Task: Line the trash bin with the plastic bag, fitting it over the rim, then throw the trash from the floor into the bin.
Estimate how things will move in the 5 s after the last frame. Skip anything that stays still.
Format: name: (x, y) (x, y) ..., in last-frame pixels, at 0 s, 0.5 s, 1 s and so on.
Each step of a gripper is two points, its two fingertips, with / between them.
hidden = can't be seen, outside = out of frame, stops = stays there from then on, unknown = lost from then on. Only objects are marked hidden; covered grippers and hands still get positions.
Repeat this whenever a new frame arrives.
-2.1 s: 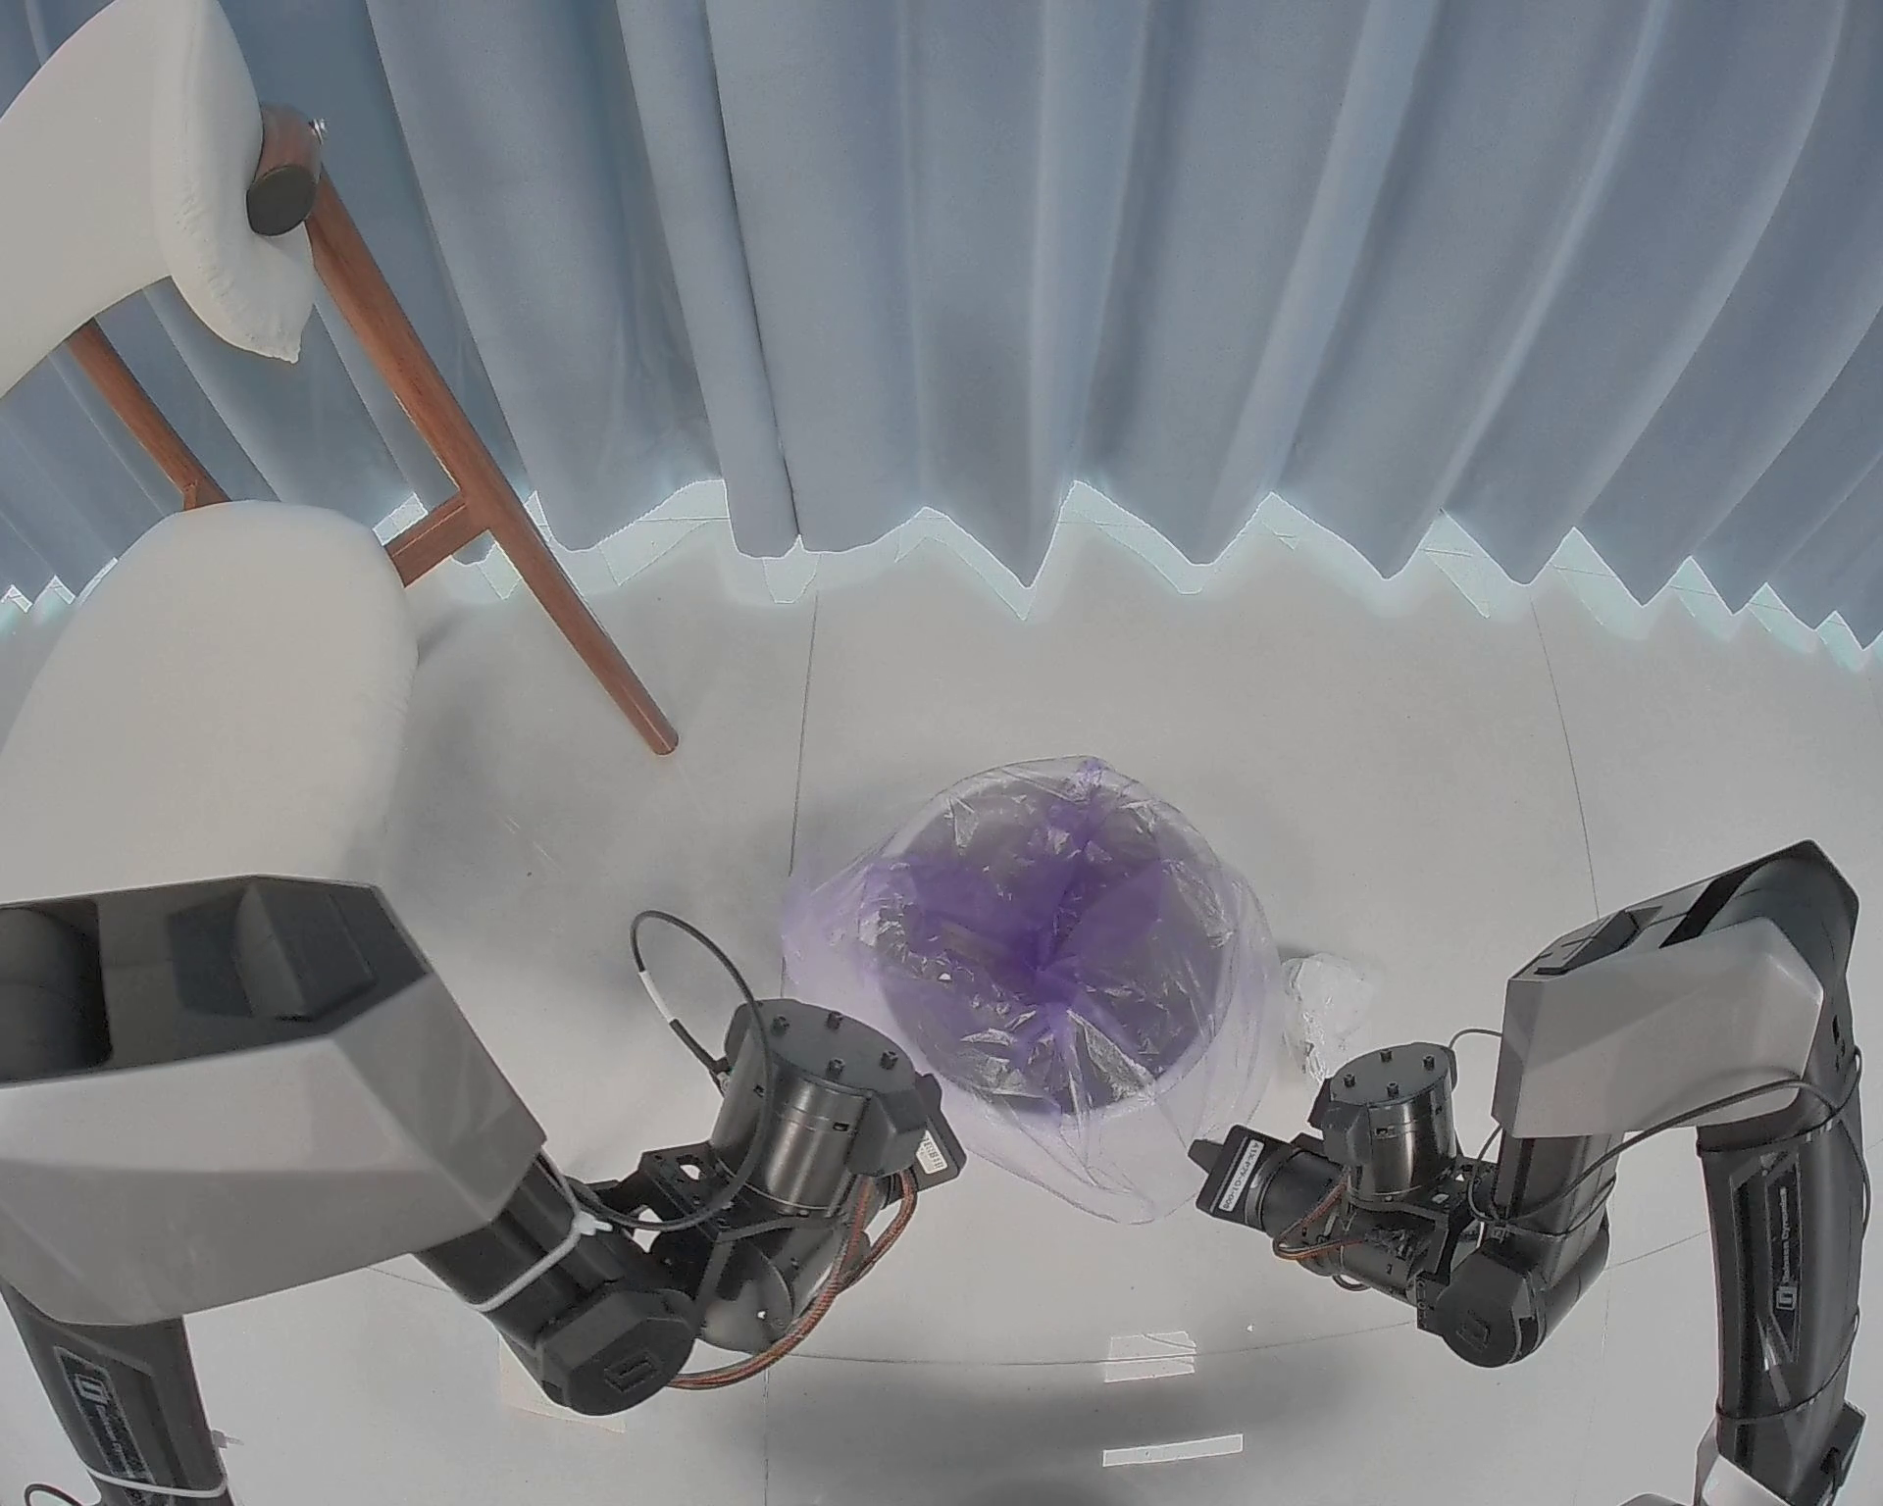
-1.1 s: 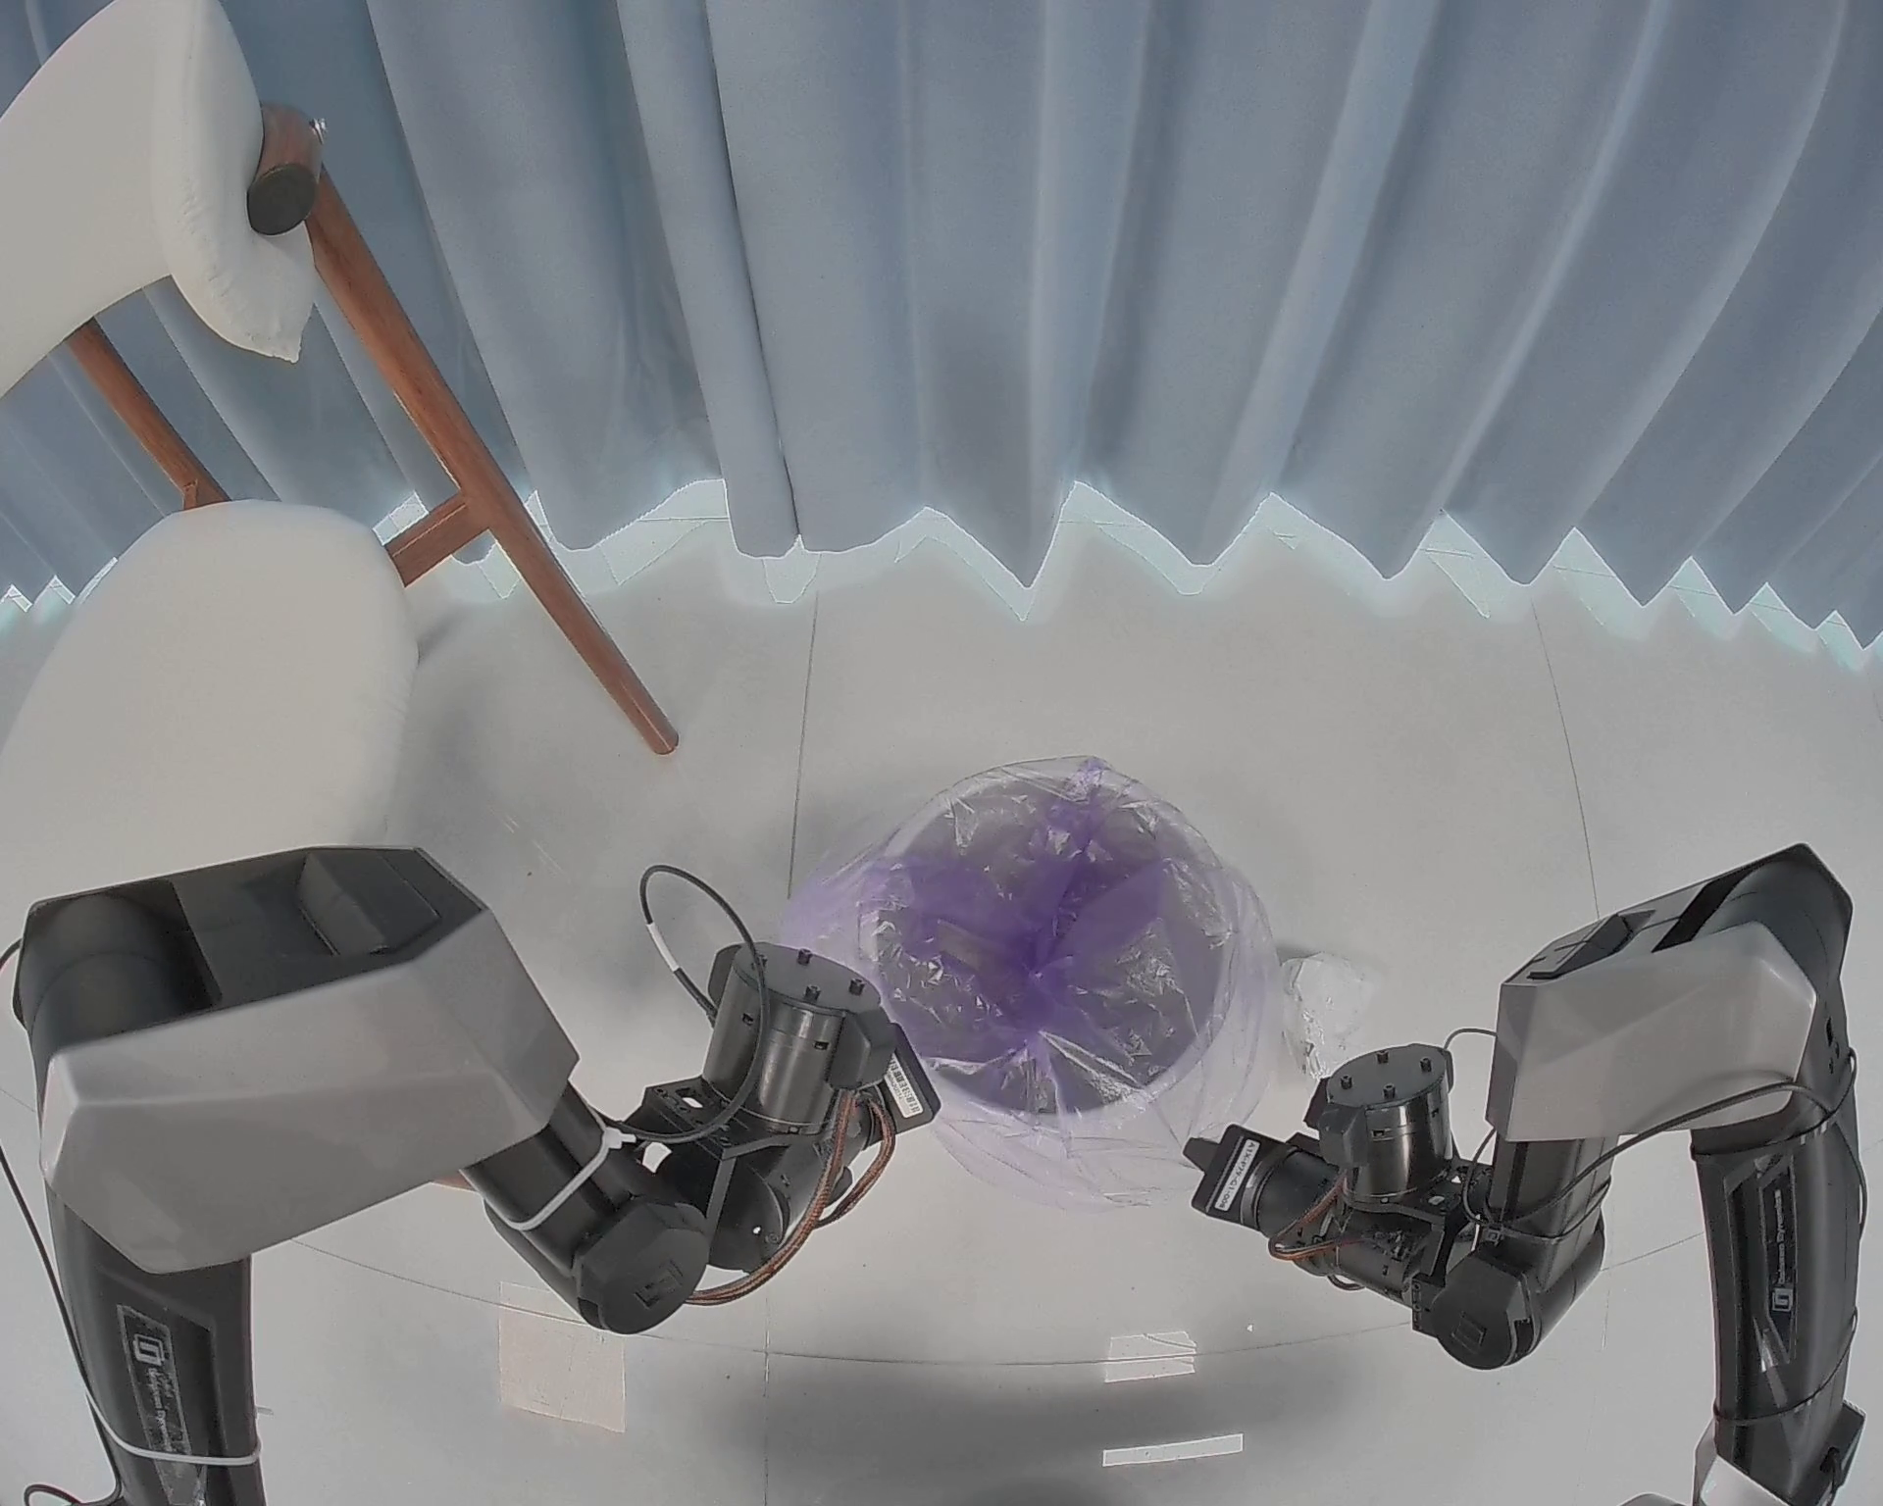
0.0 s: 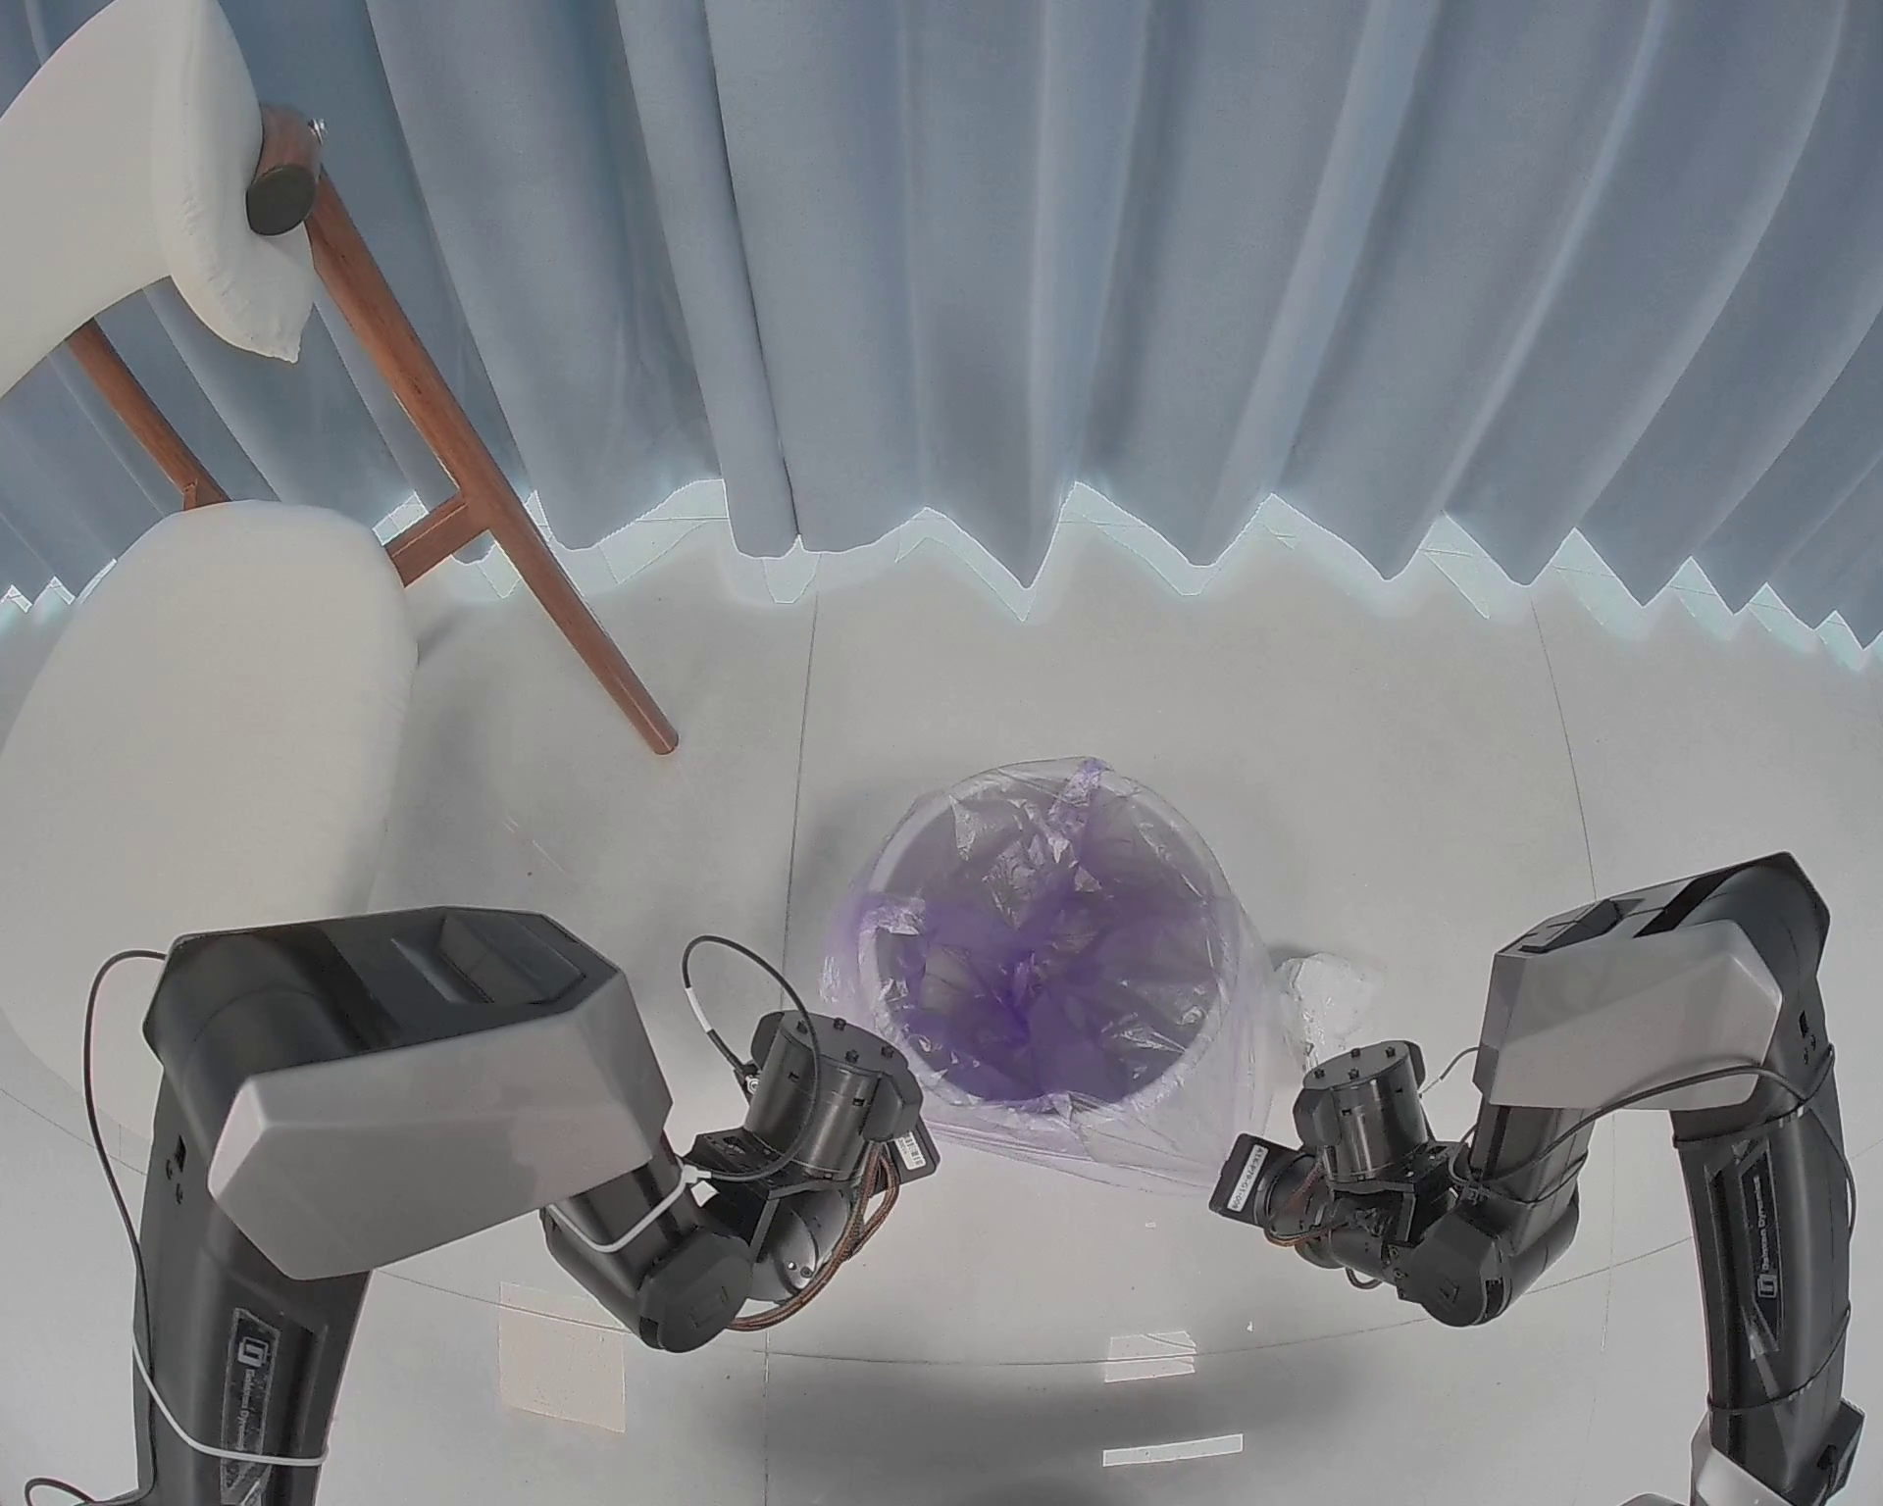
purple plastic bag: (1050, 971) (1050, 965) (1045, 963) (1041, 958) (1039, 941) (1039, 909) stops
robot's left gripper: (865, 1114)/(871, 1112) (869, 1119)/(876, 1117) (861, 1097)/(868, 1095) (710, 1138)/(718, 1135) (582, 1138)/(589, 1135) (697, 1116)/(703, 1112) (802, 1076)/(809, 1074) (824, 1065)/(830, 1063) (715, 1091)/(843, 1056) (734, 1044)/(859, 1011) (739, 989)/(847, 952)
robot's right gripper: (1234, 1173)/(1240, 1176) (1222, 1135)/(1238, 1140) (1212, 1116)/(1319, 1157) (1322, 1066)/(1411, 1115) (1344, 1073)/(1435, 1115) (1334, 1081)/(1426, 1121) (1337, 1084)/(1428, 1126) (1337, 1083)/(1426, 1128) (1336, 1083)/(1424, 1132) (1334, 1088)/(1422, 1138) (1323, 1103)/(1414, 1150)

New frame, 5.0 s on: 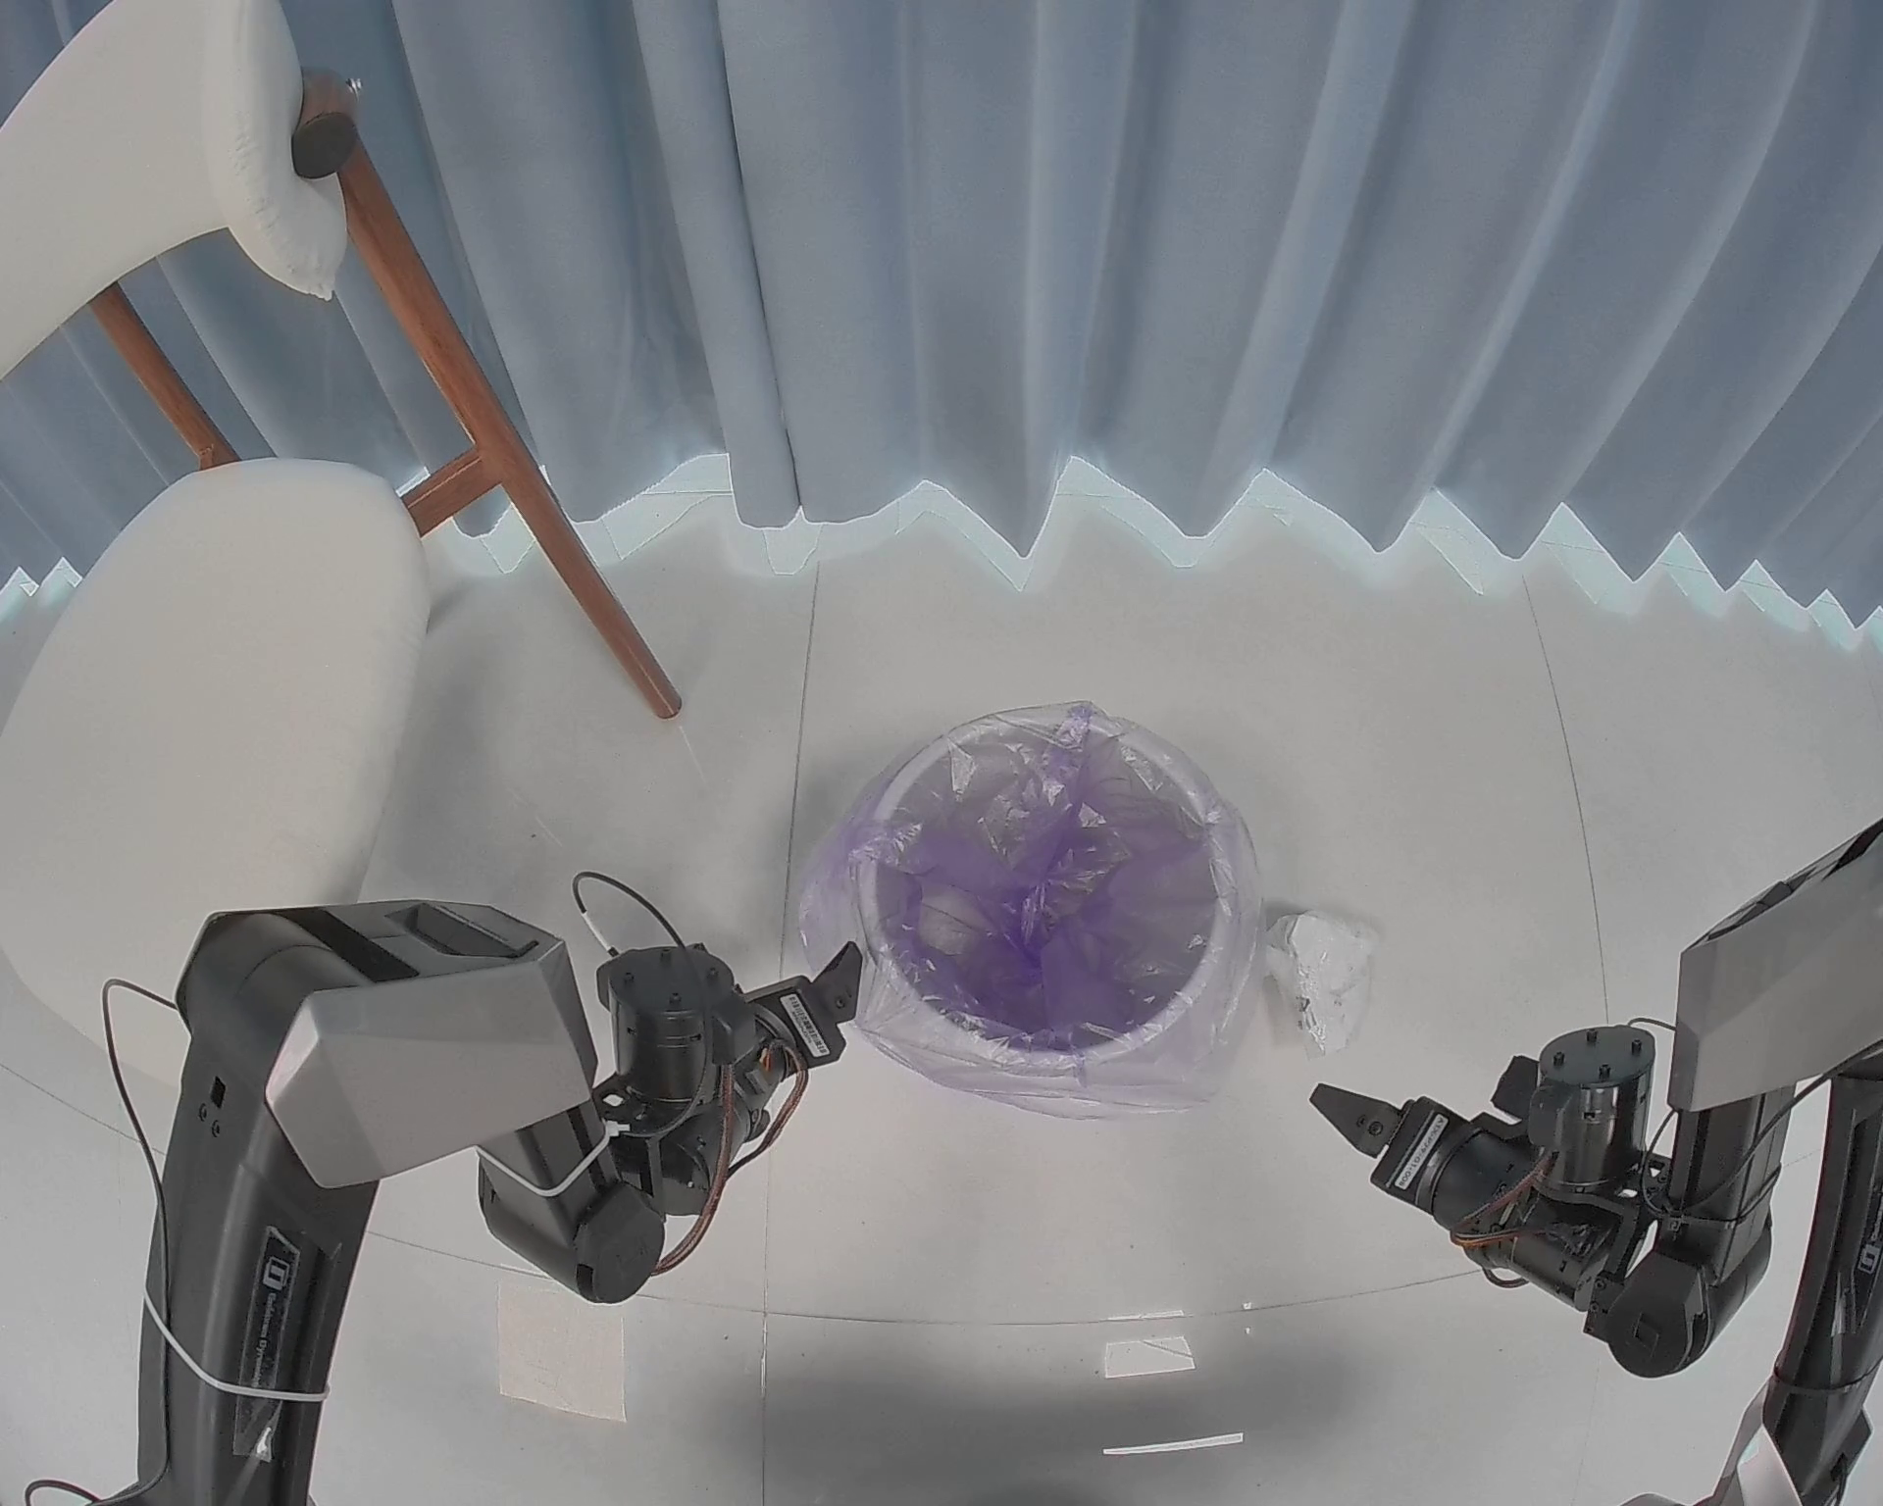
purple plastic bag: (1039, 909) (1030, 903) (1032, 903) (1034, 907) (1035, 911) (1036, 912) (1036, 912) (1036, 912) (1037, 945) (1039, 1004) (1039, 1018)
crumpled white trash: (1321, 974) (1321, 974) (1321, 974) (1321, 974) (1321, 974) (1321, 974) (1321, 974) (1321, 974) (1321, 1001) (1322, 1048) (1324, 1059)
robot's left gripper: (739, 989)/(847, 952) (780, 916)/(785, 913) (792, 961)/(797, 959) (805, 966)/(811, 964) (744, 1036)/(847, 990) (660, 1056)/(776, 1005) (556, 1039)/(671, 977) (451, 1032)/(521, 944) (462, 988)/(511, 925) (446, 1035)/(515, 978) (440, 1053)/(508, 1000)
robot's right gripper: (1323, 1103)/(1414, 1150) (1319, 1106)/(1411, 1153) (1319, 1111)/(1410, 1158) (1319, 1120)/(1410, 1167) (1318, 1115)/(1408, 1163) (1320, 1093)/(1404, 1151) (1318, 1050)/(1402, 1100) (1334, 923)/(1414, 961) (1290, 926)/(1373, 956) (1266, 948)/(1350, 970) (1245, 956)/(1328, 973)

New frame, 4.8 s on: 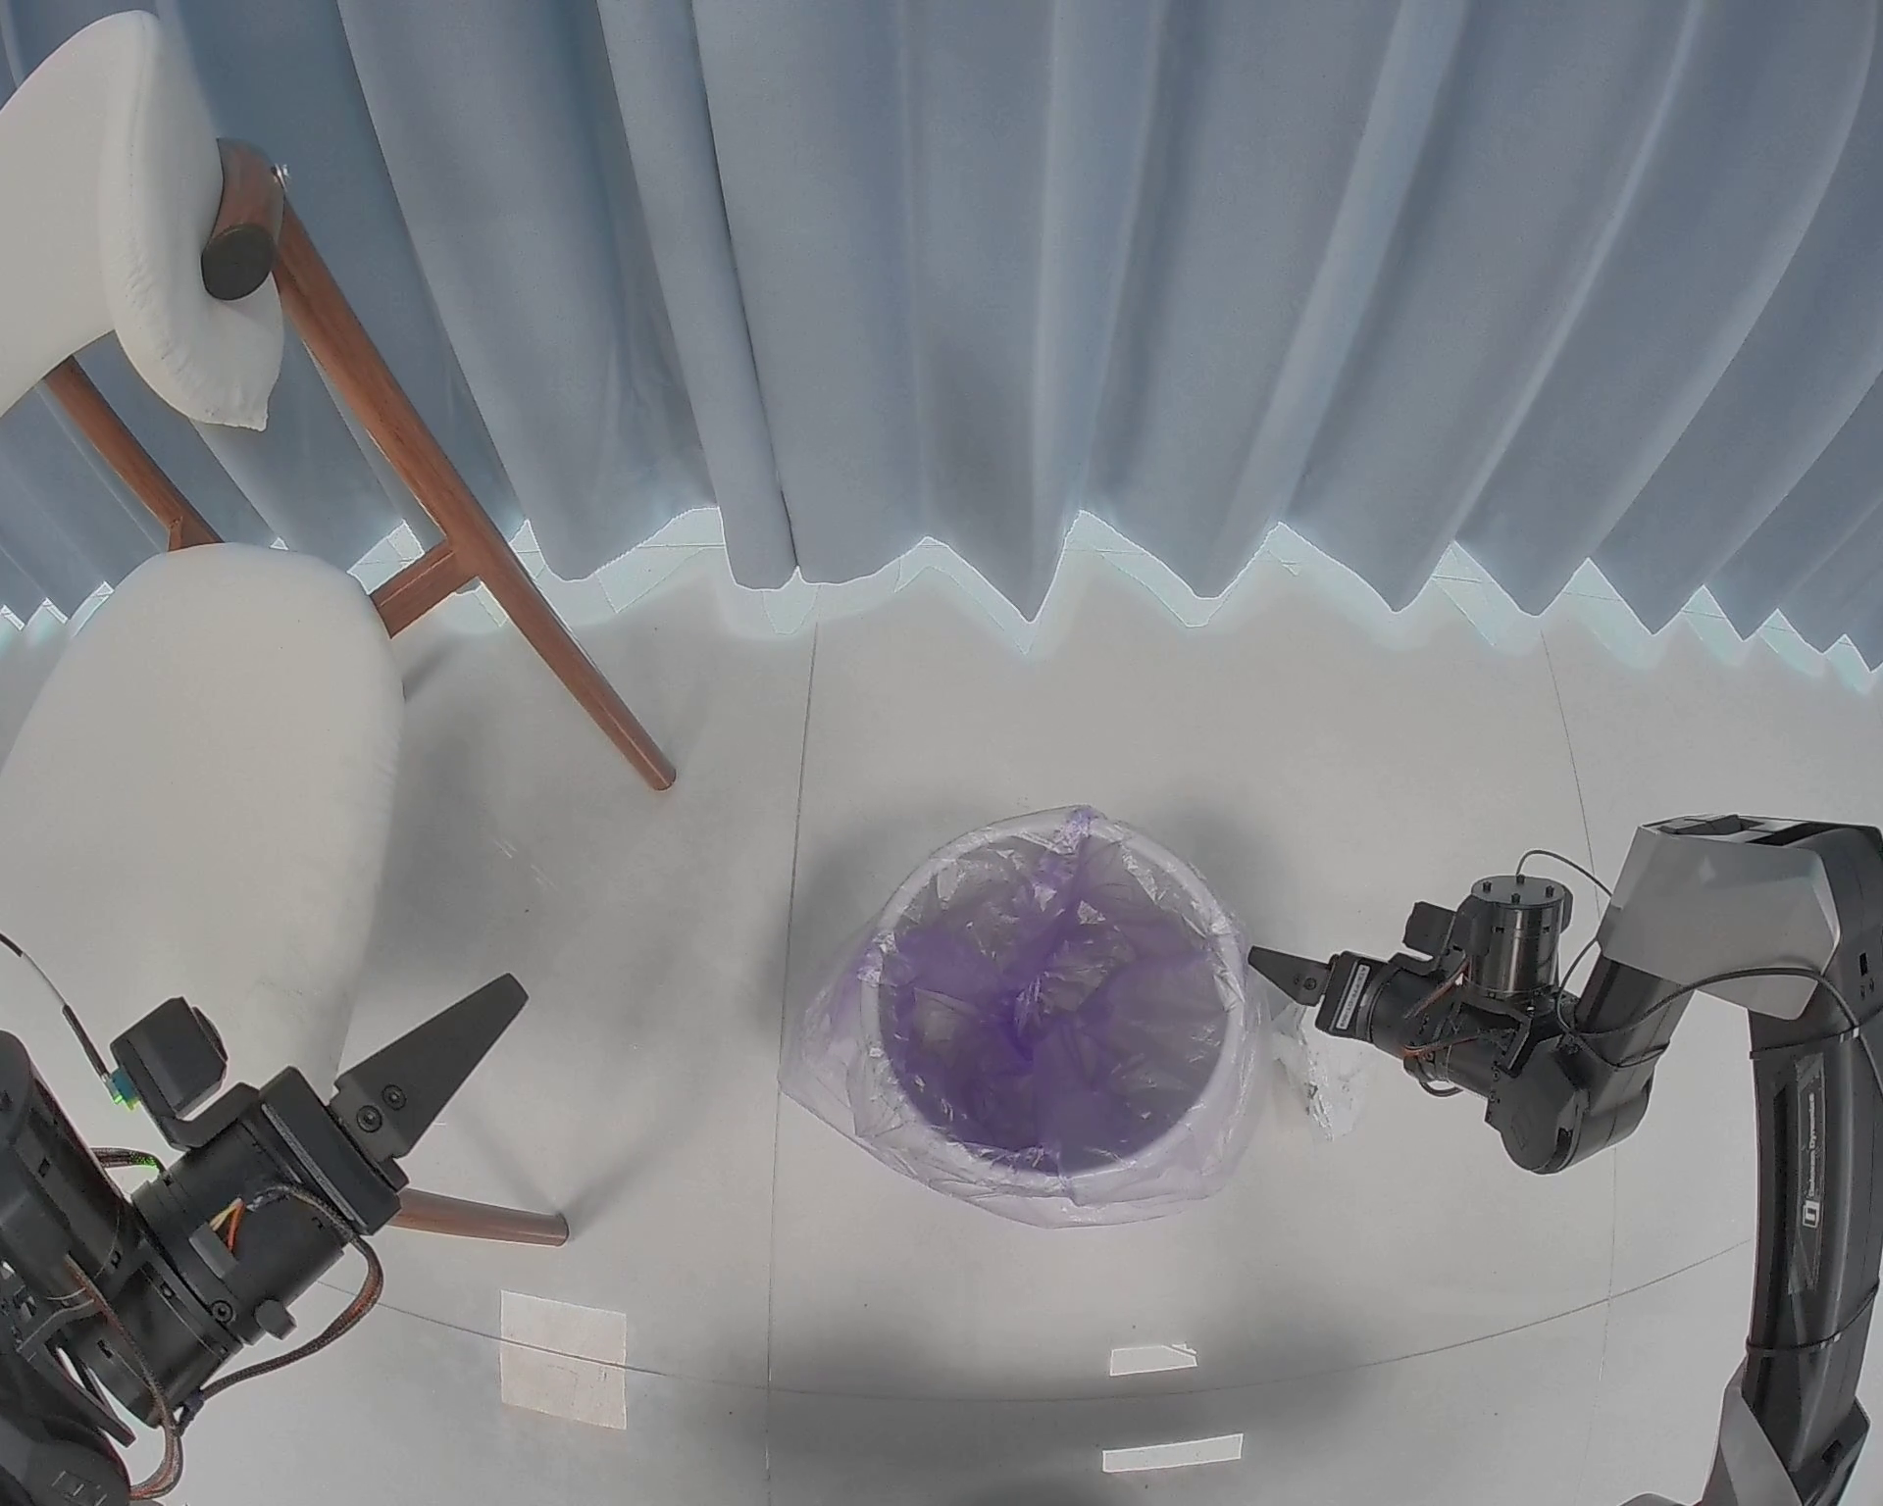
robot's left gripper: (442, 1049)/(511, 996) (437, 1052)/(505, 998) (438, 1059)/(509, 1006) (430, 1055)/(505, 1003) (415, 1047)/(489, 992) (358, 1013)/(418, 944) (251, 1046)/(290, 971) (231, 1115)/(290, 1065) (356, 1116)/(435, 1104) (441, 1029)/(535, 996) (462, 1083)/(552, 1041)
robot's right gripper: (1257, 960)/(1341, 978) (1218, 960)/(1296, 974) (1243, 974)/(1248, 975) (1251, 977)/(1256, 978) (1250, 976)/(1260, 979) (1231, 1001)/(1323, 1030) (1367, 994)/(1457, 1029) (1422, 1029)/(1516, 1058) (1321, 1095)/(1425, 1102) (1298, 1078)/(1403, 1096) (1345, 1005)/(1446, 1035)

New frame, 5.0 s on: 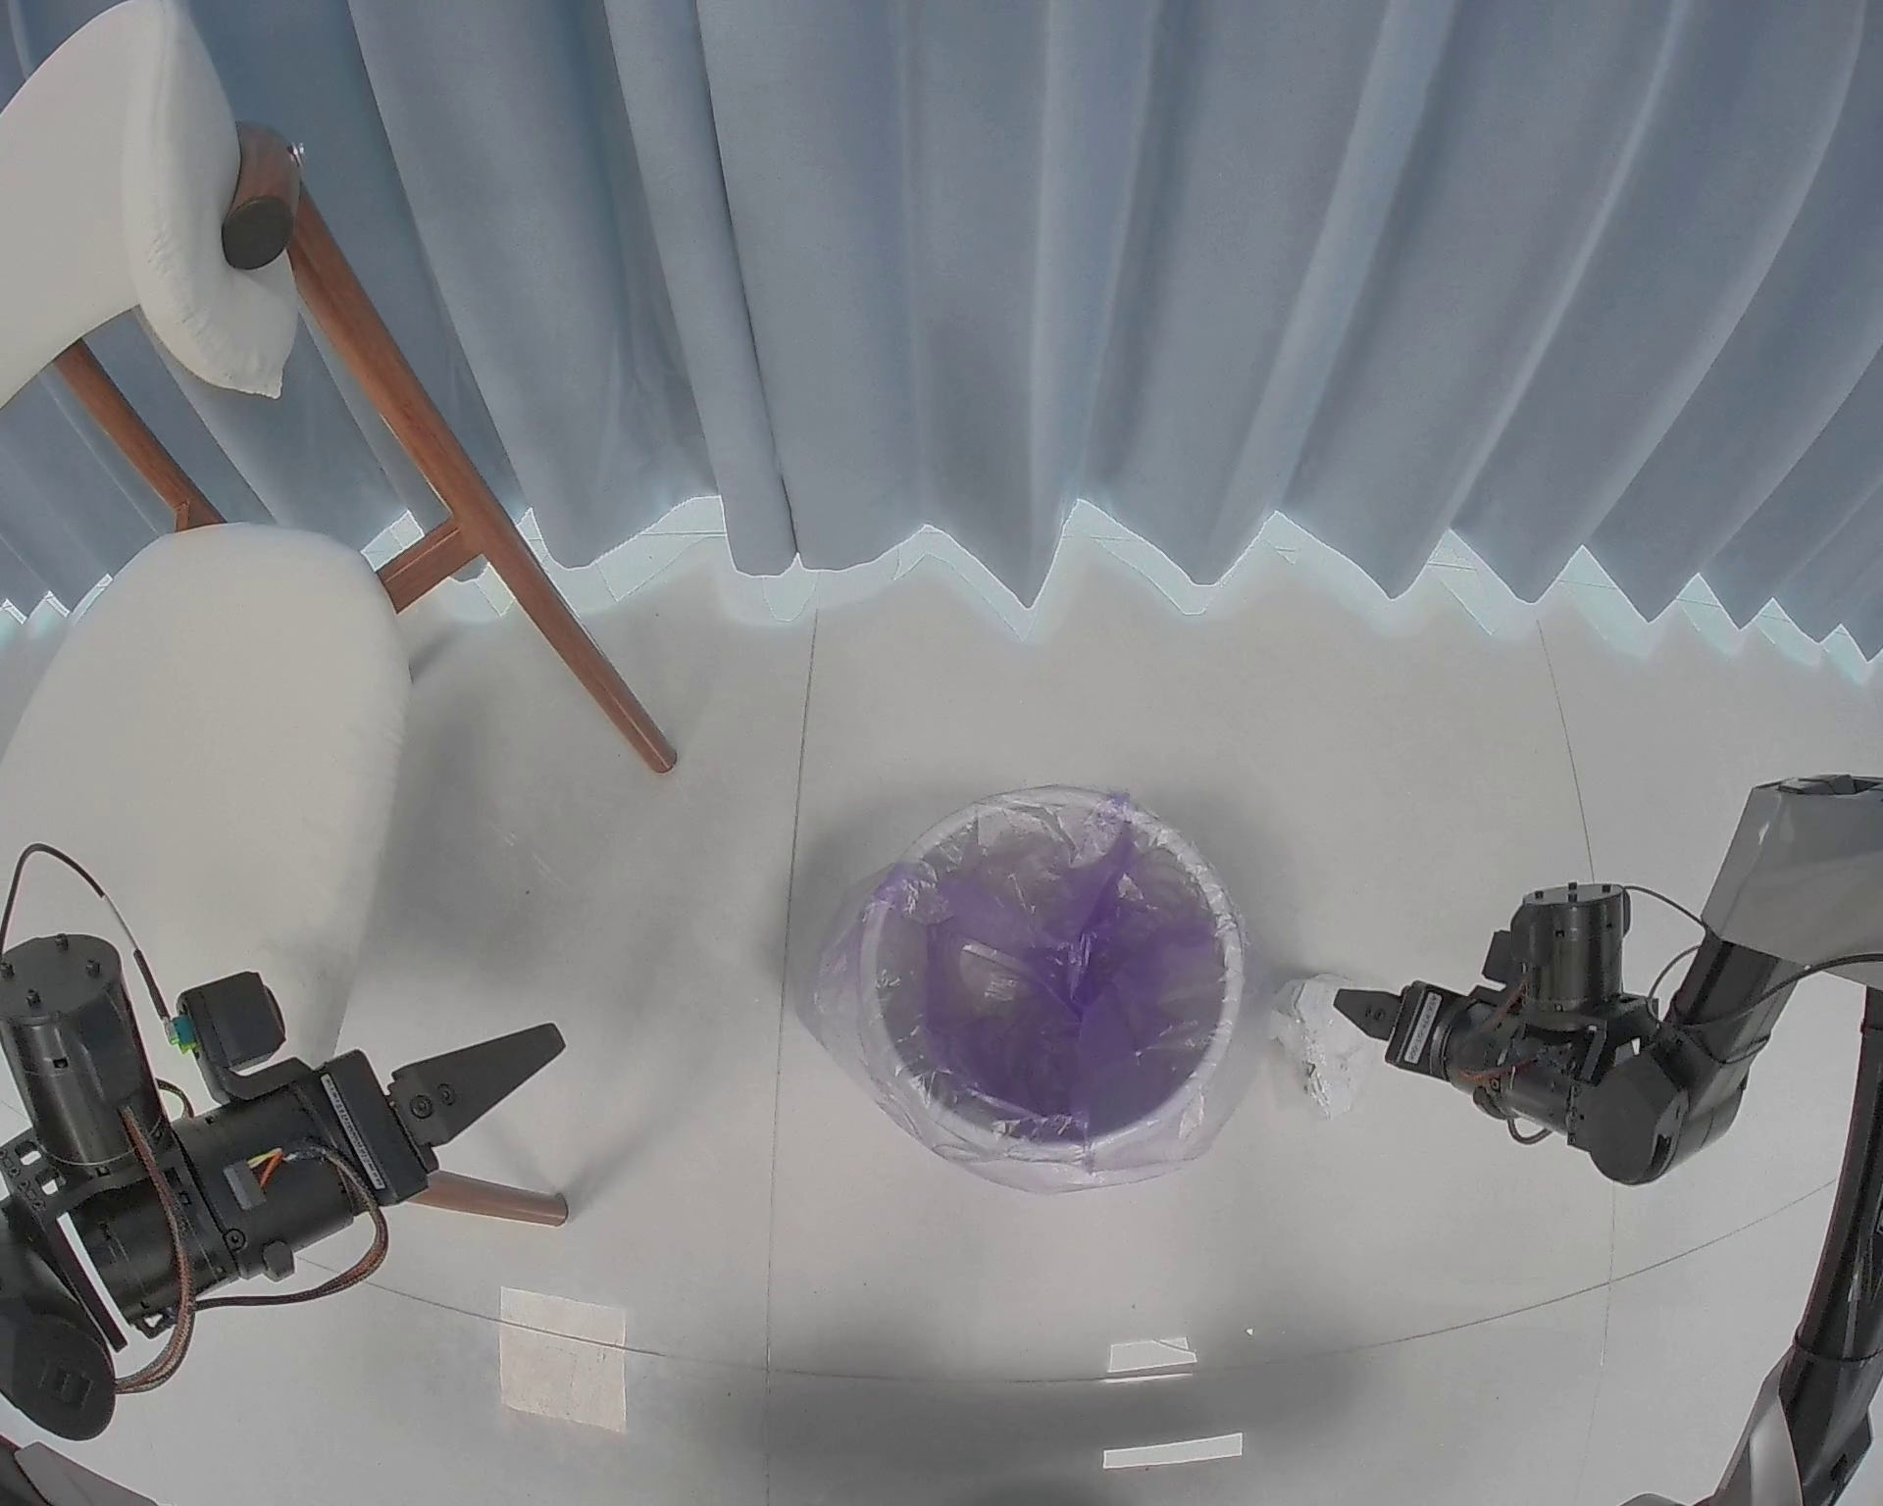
purple plastic bag: (1039, 985) (1039, 897) (1039, 874) stops
crumpled white trash: (1324, 1038) (1317, 967) (1315, 947) (1315, 947) (1333, 950) (1420, 981) (1507, 1012) (1524, 997) (1411, 885) (1290, 840) (1175, 815)
robot's left gripper: (462, 1083)/(552, 1041) (426, 1087)/(526, 1050) (393, 1089)/(489, 1049) (369, 1110)/(463, 1070) (364, 1122)/(457, 1085) (333, 1119)/(421, 1091) (267, 1091)/(353, 1076) (164, 1070)/(250, 1060) (128, 1056)/(215, 1051) (118, 1060)/(214, 1069) (102, 1069)/(196, 1079)
robot's right gripper: (1345, 1005)/(1446, 1035) (1335, 923)/(1437, 935) (1326, 905)/(1423, 914) (1281, 922)/(1375, 929) (1328, 930)/(1340, 931) (1406, 929)/(1418, 932) (1521, 981)/(1533, 985) (1579, 980)/(1591, 981) (1438, 862)/(1453, 860) (1246, 807)/(1263, 801) (1159, 764)/(1176, 759)

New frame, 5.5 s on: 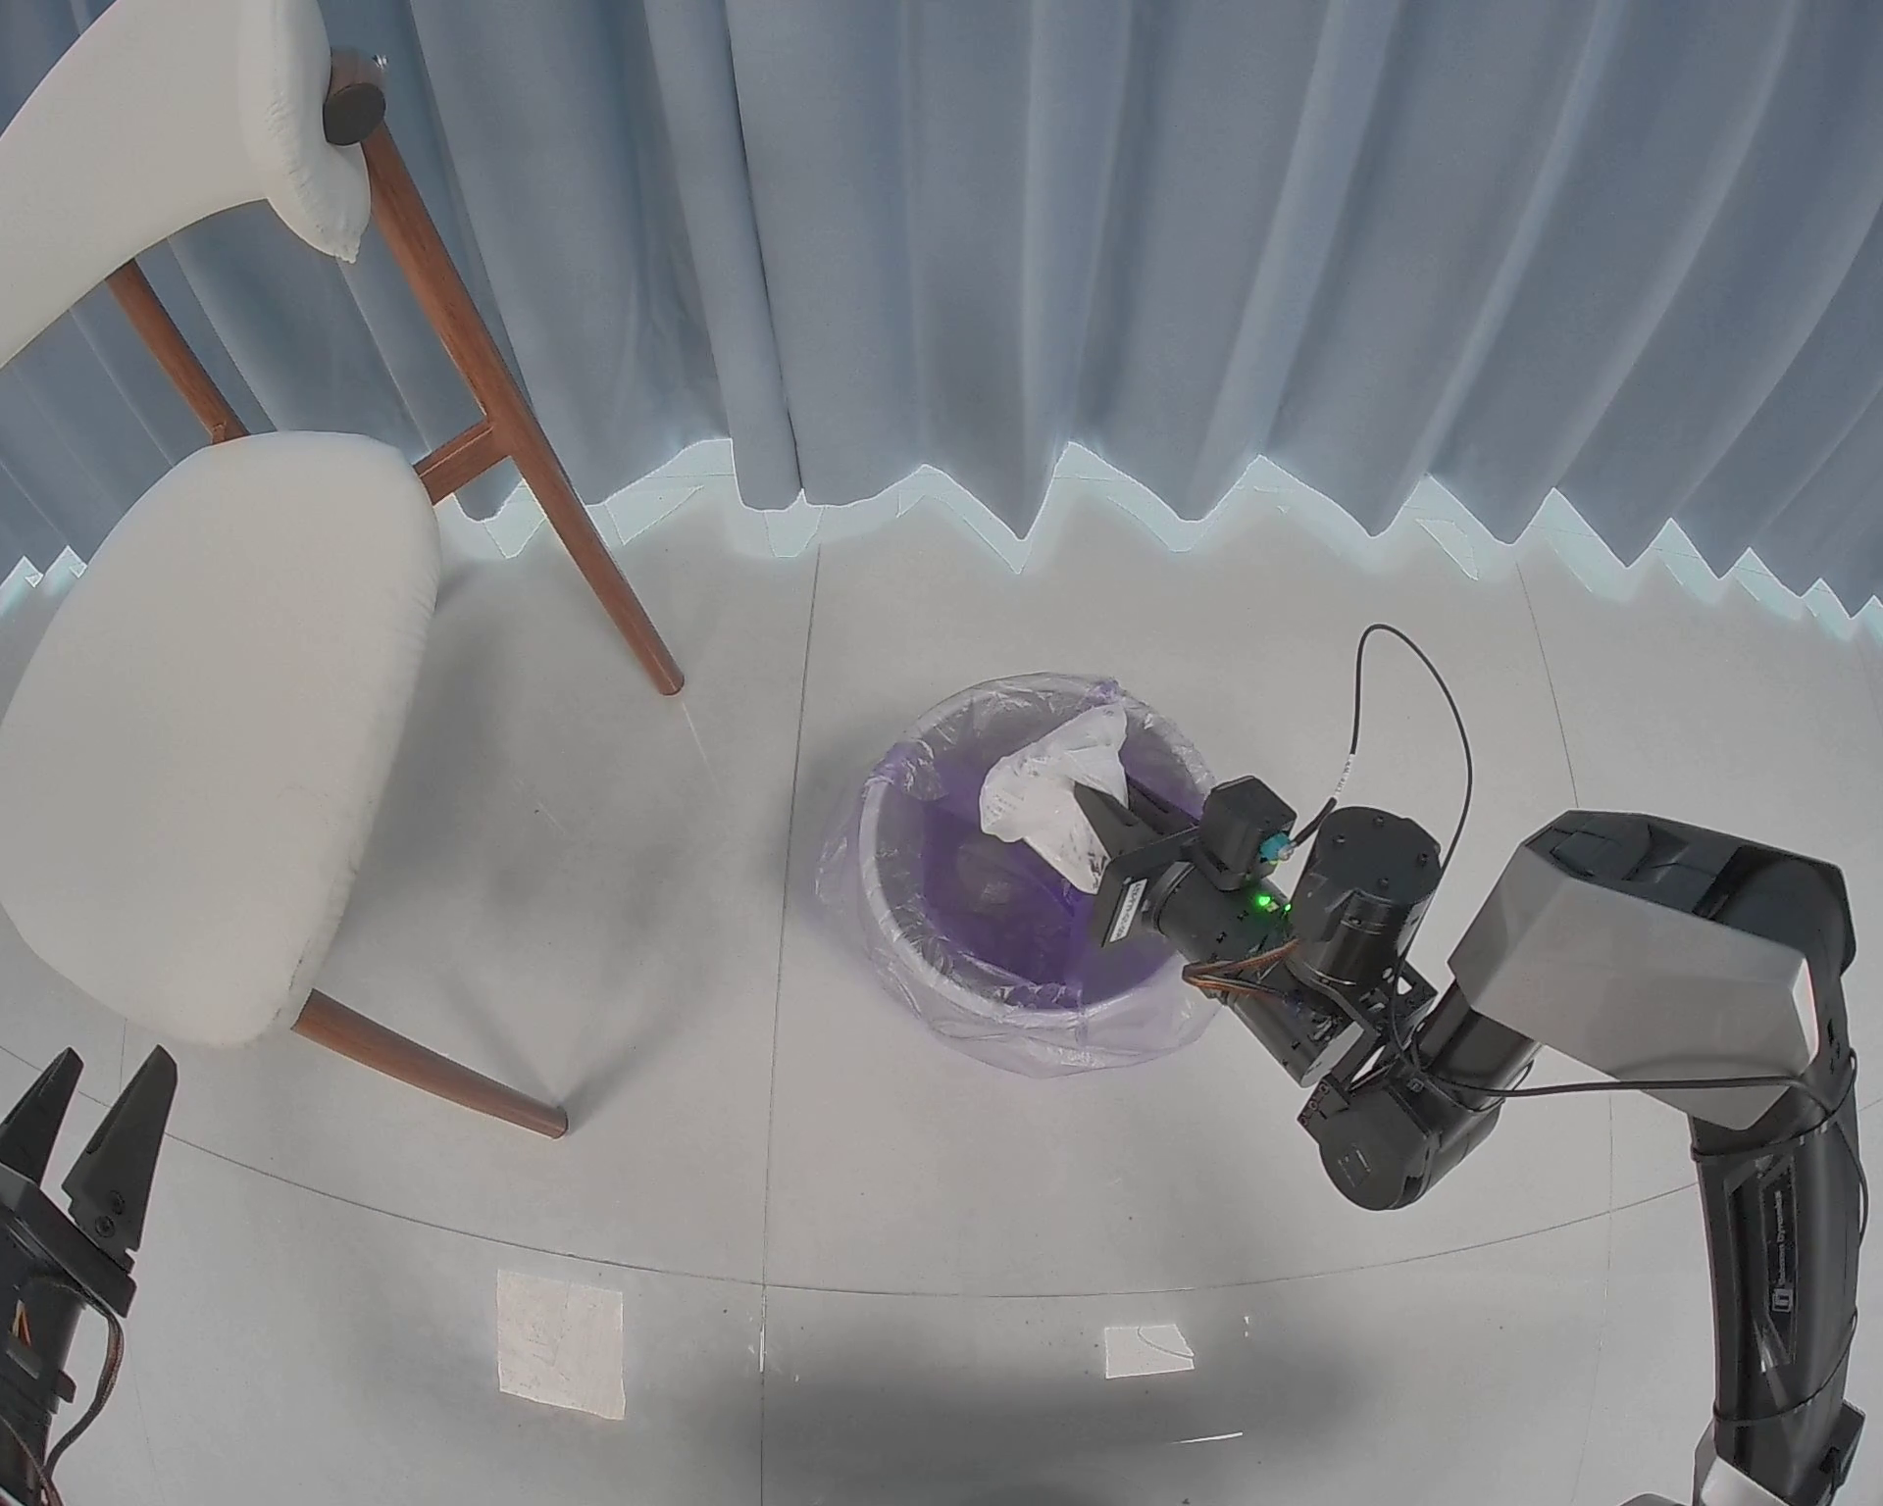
crumpled white trash: (1059, 791) (1043, 814) (1032, 845) (1036, 901) (1023, 918) stops
robot's left gripper: (74, 1056)/(163, 1062) (68, 1042)/(158, 1047) (70, 1045)/(161, 1049) (69, 1046)/(163, 1052) (64, 1041)/(158, 1048) (46, 1036)/(135, 1050) (84, 1078)/(180, 1144) (131, 1216)/(246, 1319) (110, 1252)/(243, 1354) (32, 1245)/(159, 1287) (69, 1258)/(199, 1316)
robot's right gripper: (1088, 788)/(1105, 783) (1066, 809)/(1083, 803) (1057, 832)/(1073, 827) (1003, 850)/(1127, 811) (1048, 787)/(1177, 753) (1252, 660)/(1386, 640) (1608, 671)/(1715, 665) (1791, 872)/(1876, 844) (1731, 1248)/(1832, 1175) (1771, 1260)/(1868, 1201) (1774, 1260)/(1873, 1197)

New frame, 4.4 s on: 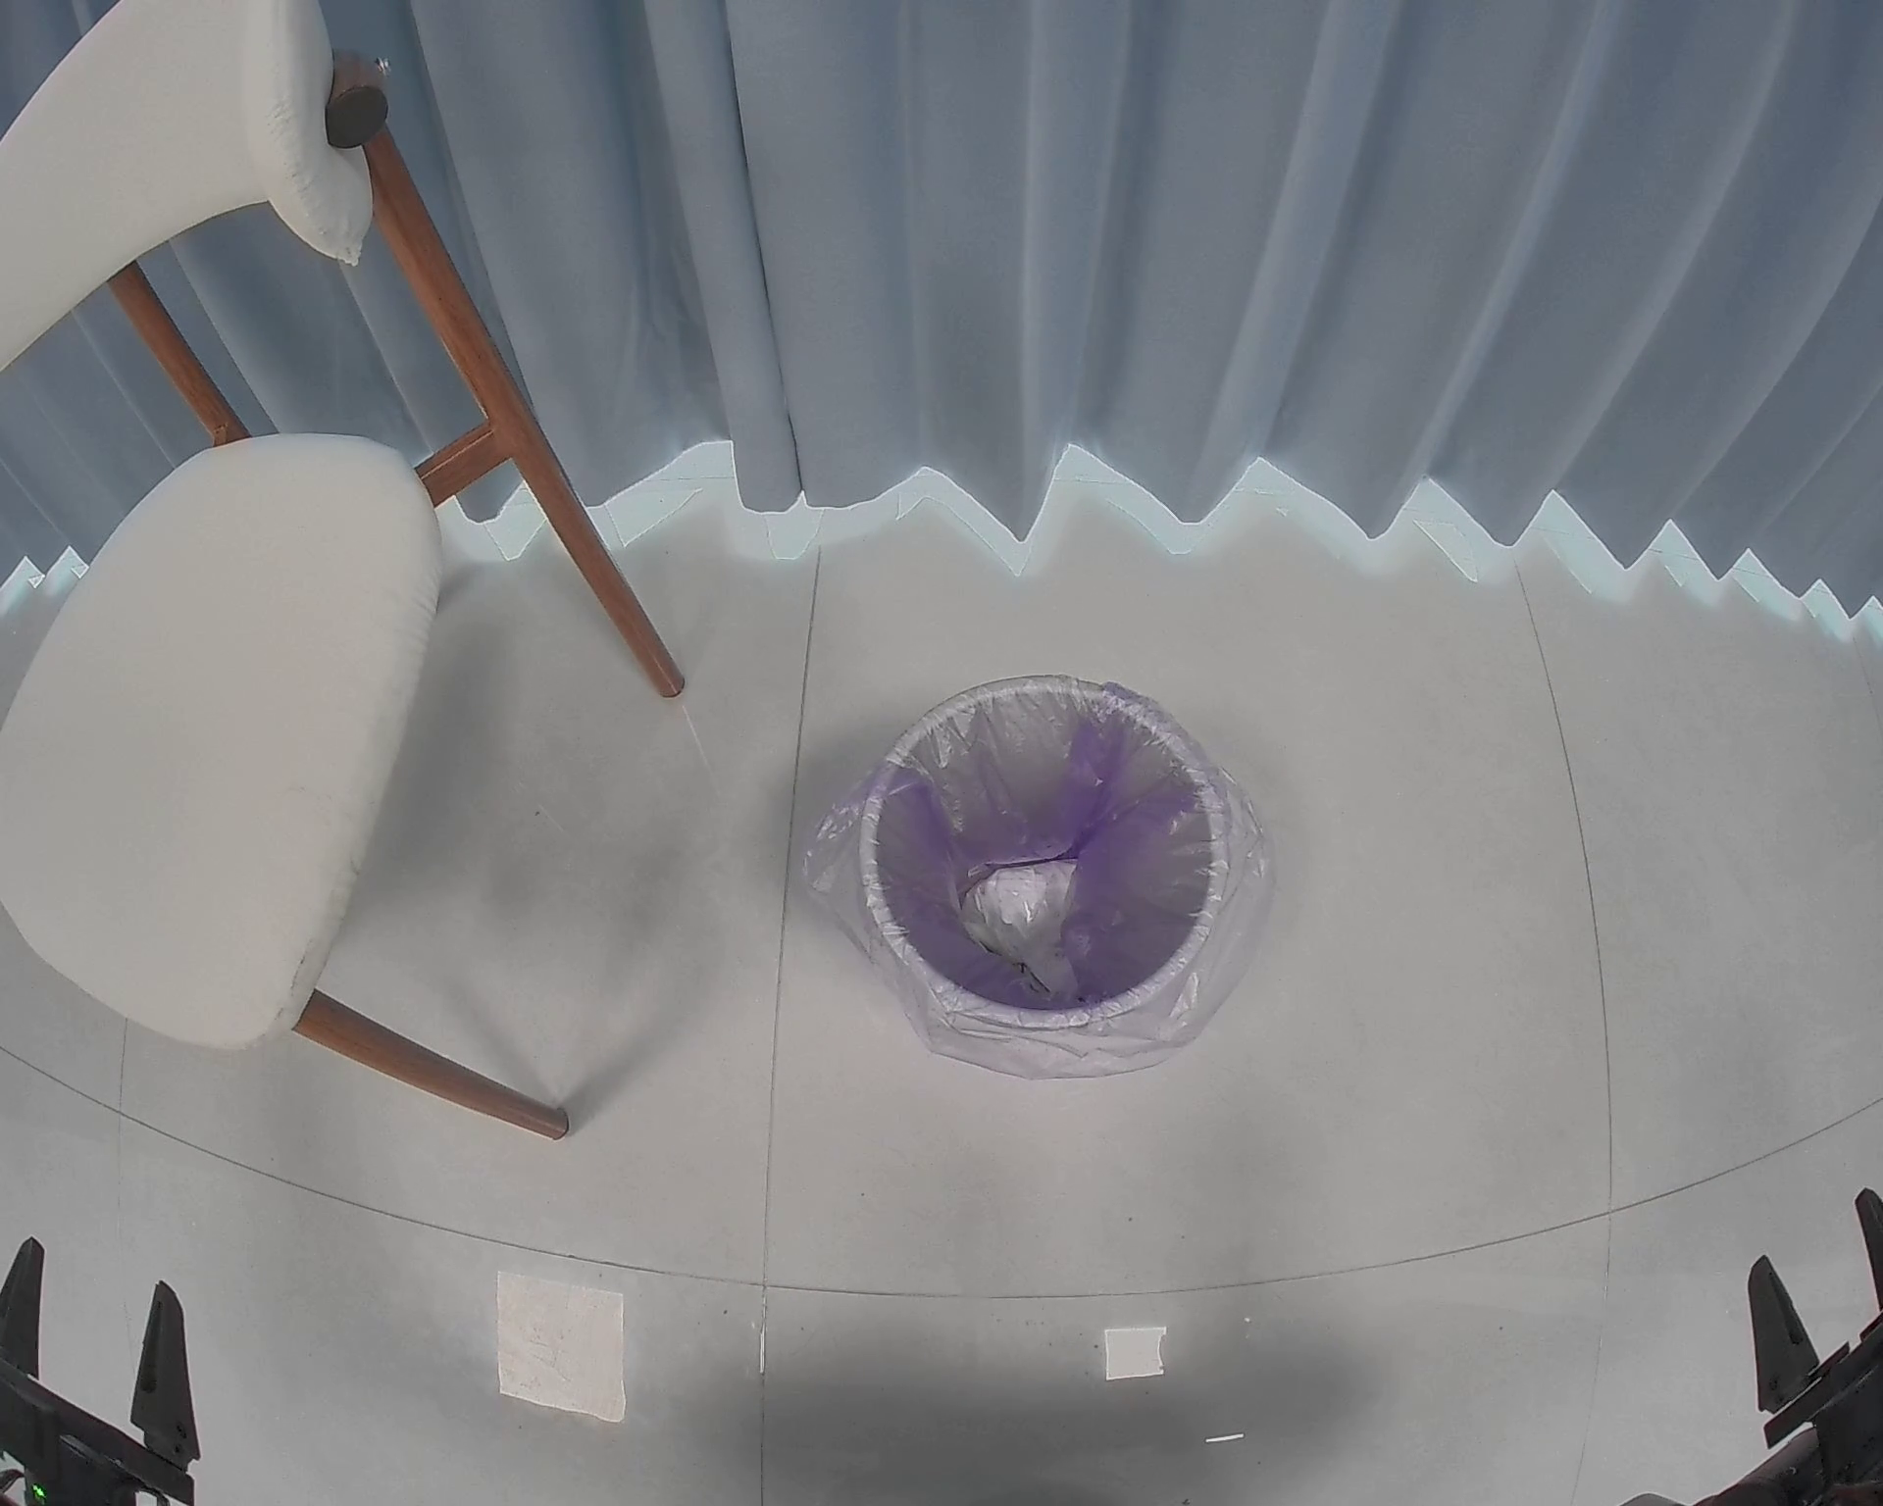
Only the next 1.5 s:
robot's left gripper: (39, 1245)/(167, 1291) (46, 1255)/(167, 1293) (66, 1253)/(196, 1313) (93, 1270)/(232, 1346)

